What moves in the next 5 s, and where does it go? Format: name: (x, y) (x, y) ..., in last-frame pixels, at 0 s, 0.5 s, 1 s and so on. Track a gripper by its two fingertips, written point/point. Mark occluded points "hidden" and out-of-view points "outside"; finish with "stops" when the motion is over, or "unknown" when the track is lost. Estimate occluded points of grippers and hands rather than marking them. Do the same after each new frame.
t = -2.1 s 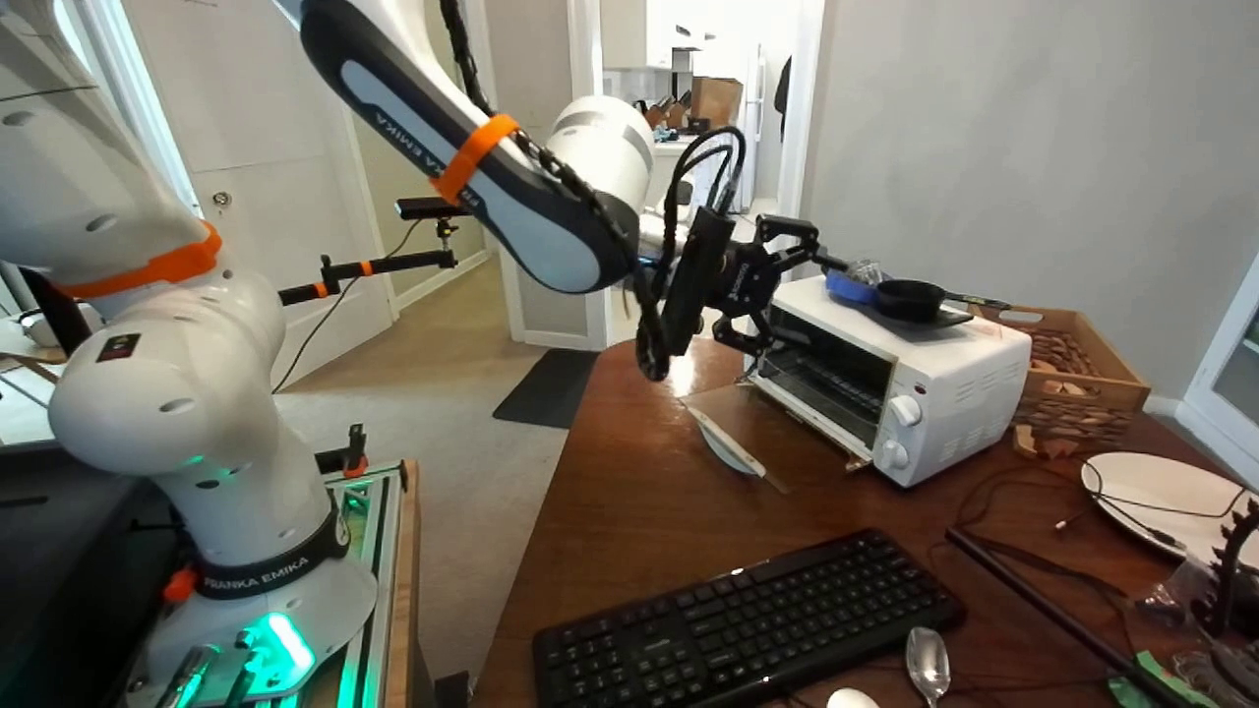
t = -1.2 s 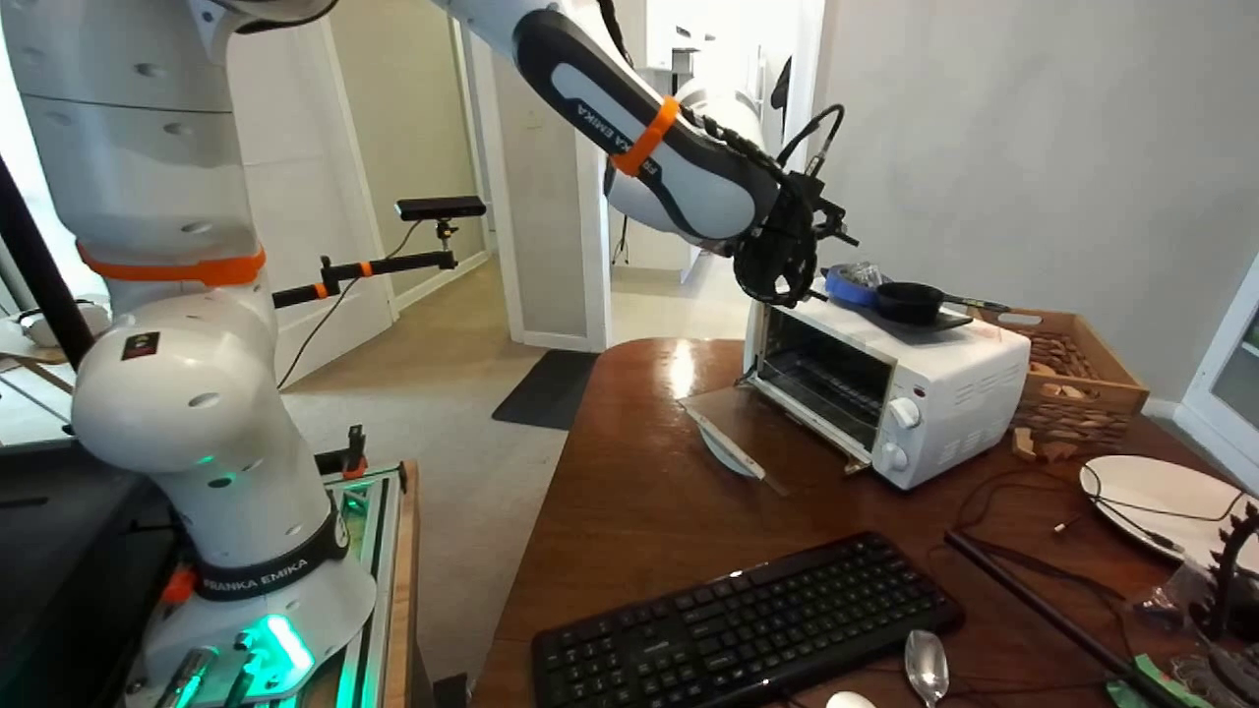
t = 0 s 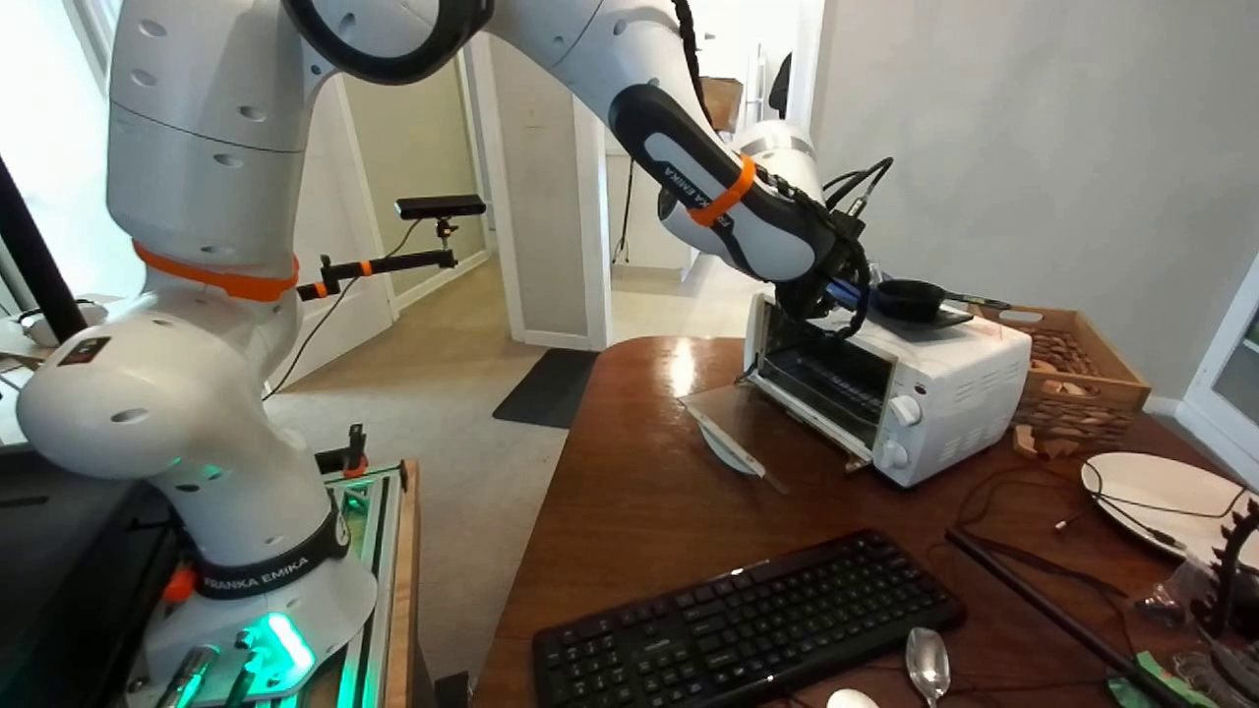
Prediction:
dark baking tray: (899, 309) (899, 309) (899, 309) (898, 308) (897, 307) (887, 295) (848, 286) (826, 296) (789, 314) (778, 344) (782, 357)
small black skillet: (913, 301) (913, 301) (913, 301) (911, 301) (910, 301) (902, 286) (864, 274) (840, 286) (801, 303) (785, 338) (788, 351)
blue bowl: (854, 283) (854, 283) hidden hidden hidden (860, 265) (829, 259) (816, 269) (782, 282) (775, 304) (782, 314)
gripper: (860, 291)/(848, 309) (871, 303)/(859, 320) (888, 314)/(879, 327) (892, 324)/(890, 328) (890, 323)/(888, 327) (873, 309)/(871, 313) (839, 295)/(837, 299) (807, 311)/(805, 315) (774, 331)/(772, 336) (742, 361)/(739, 366) (756, 377)/(753, 381)

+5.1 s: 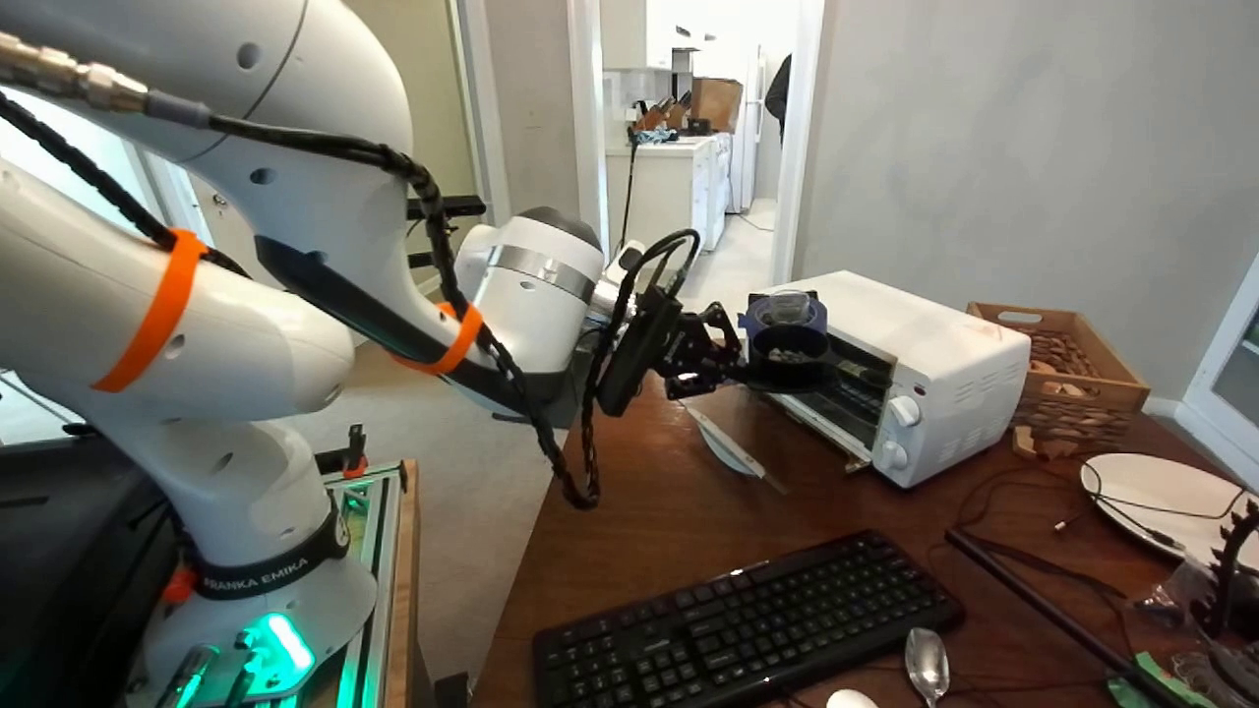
dark baking tray: (783, 358) (791, 390) (799, 423) (810, 406) (814, 406) (816, 405) (816, 405) (816, 412) (816, 402) (818, 389) (817, 379)
small black skillet: (789, 352) (797, 388) (805, 425) (819, 405) (822, 403) (824, 401) (824, 401) (822, 412) (821, 402) (821, 387) (825, 375)
blue bowl: (783, 315) (789, 349) (795, 384) (808, 370) (811, 371) (812, 368) (812, 368) (812, 377) (811, 367) (808, 353) (798, 346)
gripper: (756, 377)/(753, 381) (753, 409)/(750, 413) (763, 440)/(760, 444) (786, 422)/(783, 426) (785, 414)/(783, 418) (788, 411)/(785, 414) (790, 410)/(787, 413) (786, 422)/(783, 425) (788, 408)/(786, 411) (783, 389)/(780, 392) (809, 382)/(807, 385)

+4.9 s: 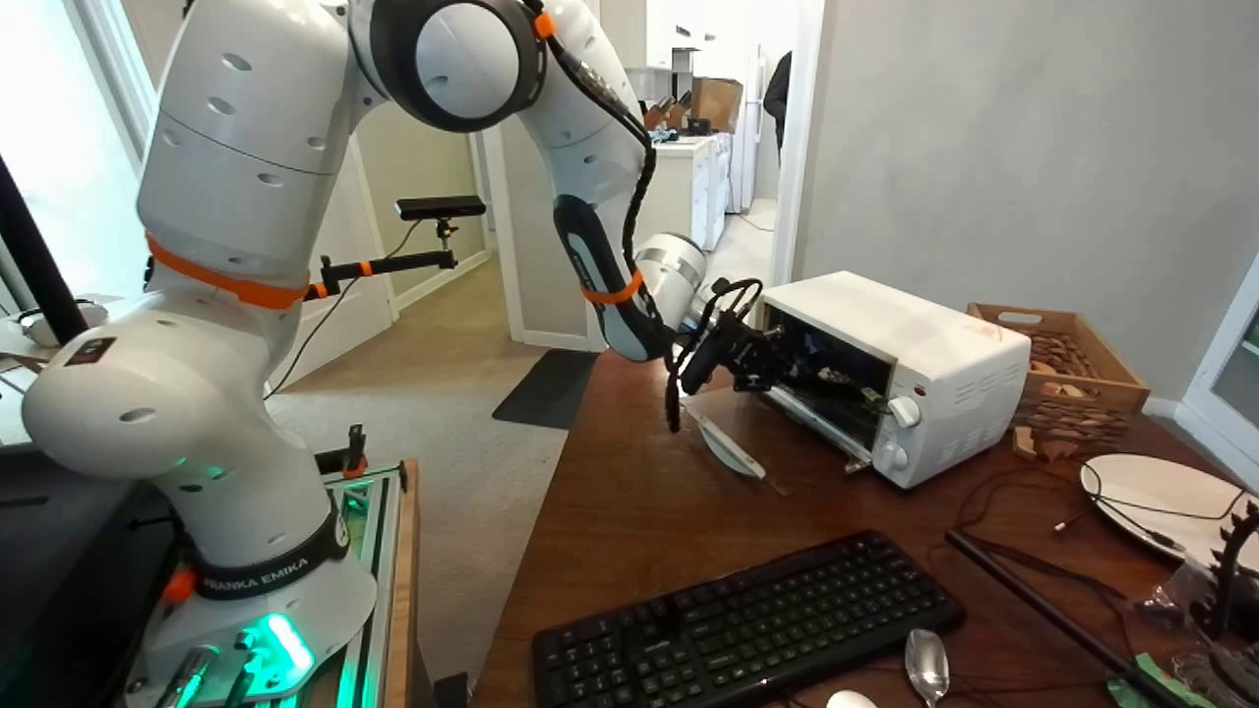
dark baking tray: (816, 380) (822, 374) (832, 375) (844, 379) (854, 384) stops
small black skillet: (824, 376) (830, 368) (842, 369) (858, 376) (868, 380) stops
blue bowl: (799, 346) (797, 342) (807, 344) (821, 351) (831, 356) stops
gripper: (805, 383)/(803, 385) (818, 373)/(815, 376) (820, 375)/(817, 377) (829, 384)/(826, 387) (836, 386)/(833, 389) (832, 381)/(825, 387) (815, 353)/(789, 380) (764, 327)/(732, 363) (694, 307)/(662, 341) (651, 337)/(614, 363) (652, 380)/(610, 404)

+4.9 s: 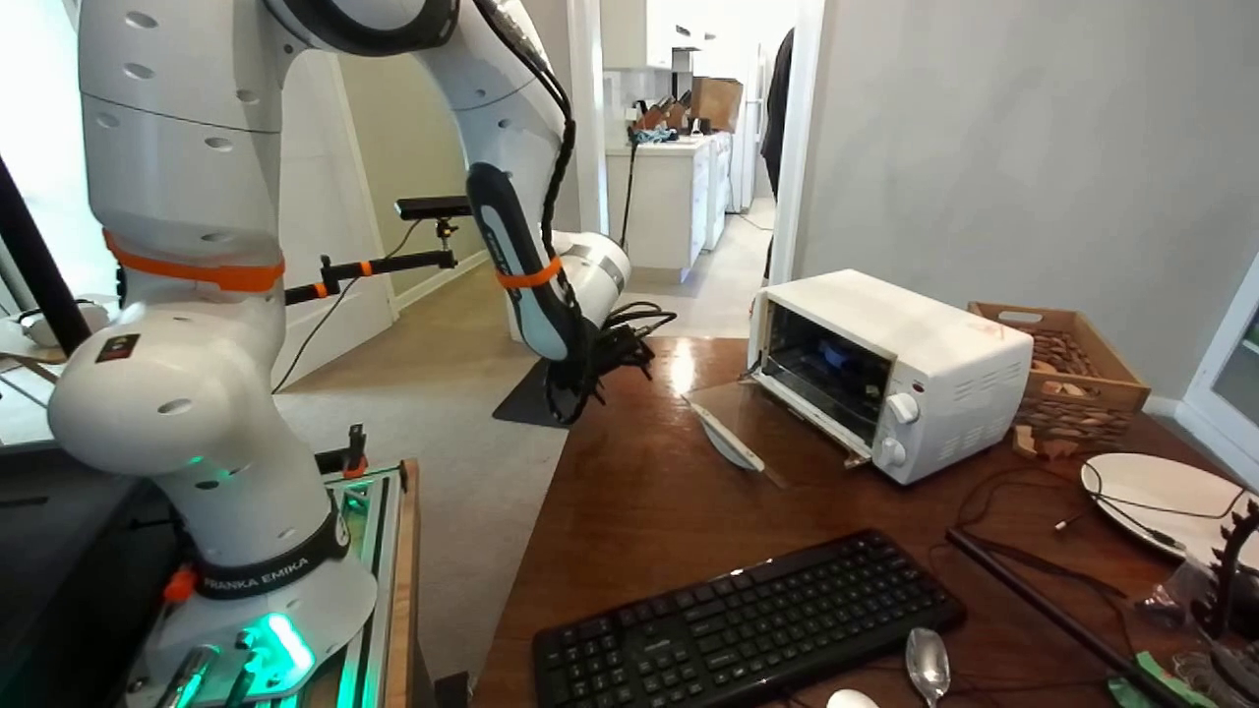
gripper: (648, 377)/(606, 401) (662, 381)/(620, 406) (686, 397)/(645, 425) (708, 397)/(670, 429) (722, 395)/(686, 430) (732, 387)/(702, 427) (730, 381)/(705, 425) (732, 335)/(716, 386) (753, 306)/(740, 363) (705, 336)/(682, 383) (703, 371)/(676, 414)

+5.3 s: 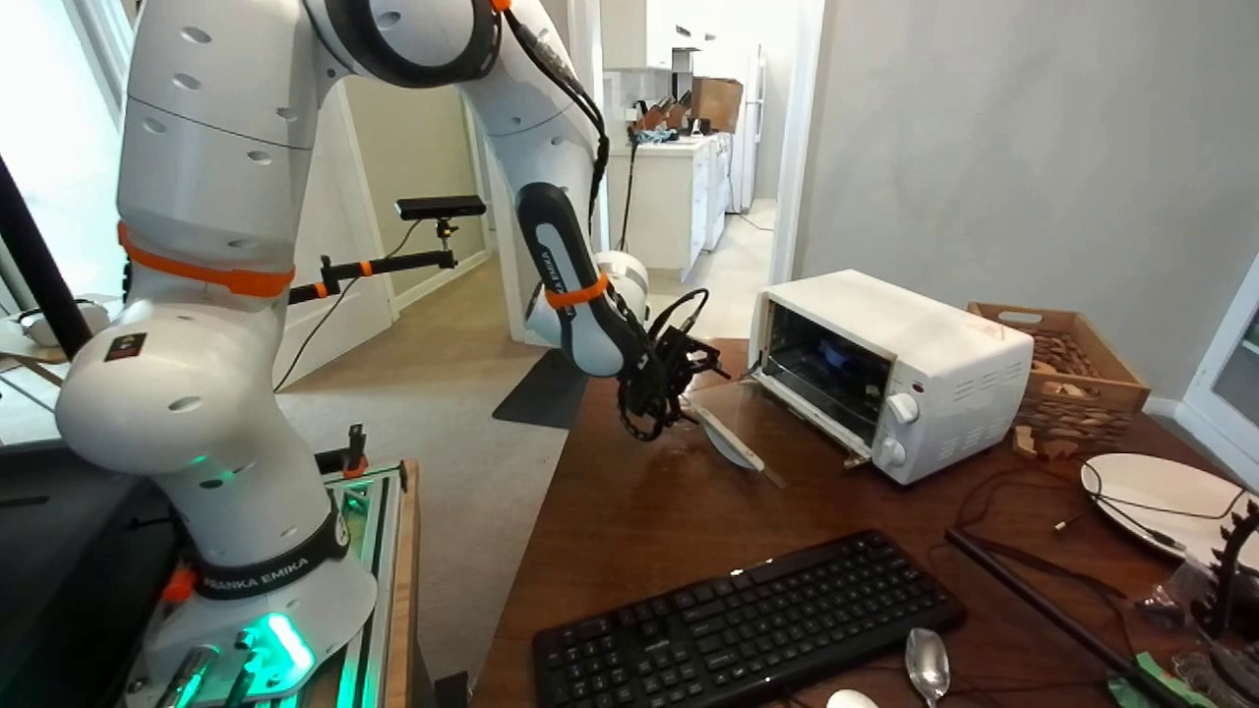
glass oven door with white handle: (767, 431) (767, 430) (769, 426) (774, 411) (794, 386) (806, 376) stops
gripper: (725, 377)/(697, 418) (723, 375)/(697, 414) (729, 367)/(707, 408) (736, 342)/(719, 387) (749, 290)/(740, 339) (770, 255)/(765, 307) (793, 262)/(784, 316) (780, 262)/(775, 317) (730, 284)/(714, 336) (760, 294)/(741, 347) (803, 311)/(780, 365)

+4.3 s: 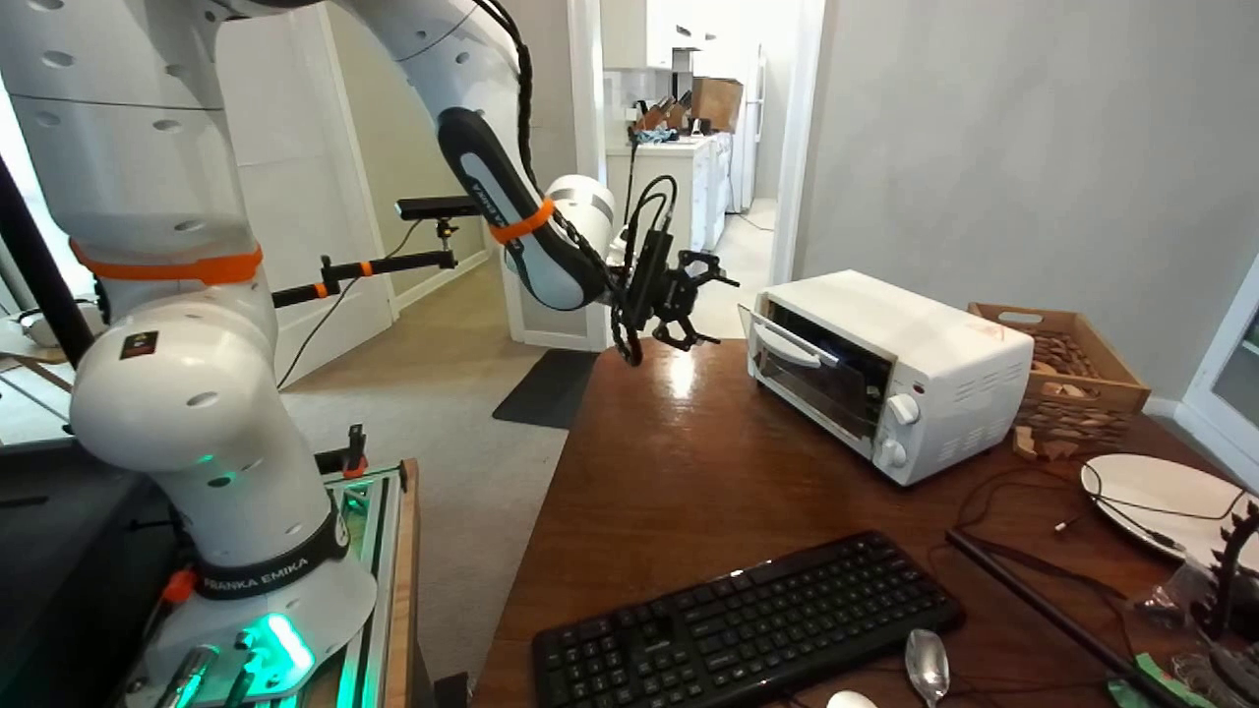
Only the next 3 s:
gripper: (735, 286)/(718, 337) (789, 304)/(767, 359) (818, 308)/(795, 361) (865, 300)/(839, 353) (892, 306)/(860, 357) (845, 318)/(810, 364) (742, 359)/(709, 395)

